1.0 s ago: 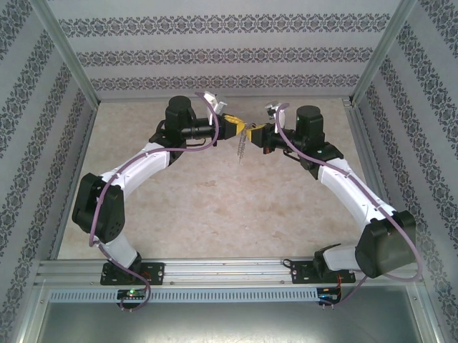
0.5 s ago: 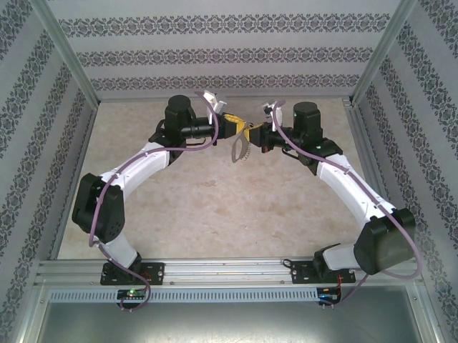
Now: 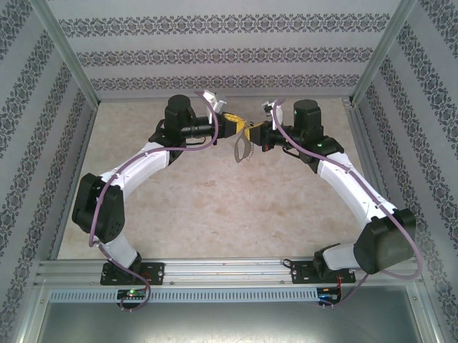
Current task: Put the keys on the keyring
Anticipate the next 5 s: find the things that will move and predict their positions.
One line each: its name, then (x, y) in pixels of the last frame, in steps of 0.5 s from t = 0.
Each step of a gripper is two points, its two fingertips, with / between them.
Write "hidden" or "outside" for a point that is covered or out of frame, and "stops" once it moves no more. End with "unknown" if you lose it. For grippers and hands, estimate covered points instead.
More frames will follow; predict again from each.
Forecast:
metal keyring plate with small rings: (244, 144) (242, 143) (233, 141) (221, 143) (221, 155) (222, 158) stops
key with black tag: (250, 125) (245, 123) (234, 123) (224, 124) hidden hidden (229, 186) stops
robot's left gripper: (244, 123)/(244, 124) (240, 119)/(242, 123) (212, 108)/(217, 111) (210, 110)/(215, 113) (210, 110)/(215, 113) (210, 111)/(217, 115) (200, 115)/(216, 126) (163, 129)/(189, 137) (137, 148)/(164, 150) (130, 151)/(157, 151) (135, 161)/(161, 162)
robot's right gripper: (245, 132)/(246, 131) (243, 130)/(244, 129) (230, 123)/(231, 123) (221, 139)/(221, 139) (228, 172)/(228, 172) (227, 188)/(237, 187) (248, 175)/(267, 171) (308, 152)/(332, 161) (316, 153)/(341, 161) (308, 153)/(333, 158) (303, 154)/(328, 157)

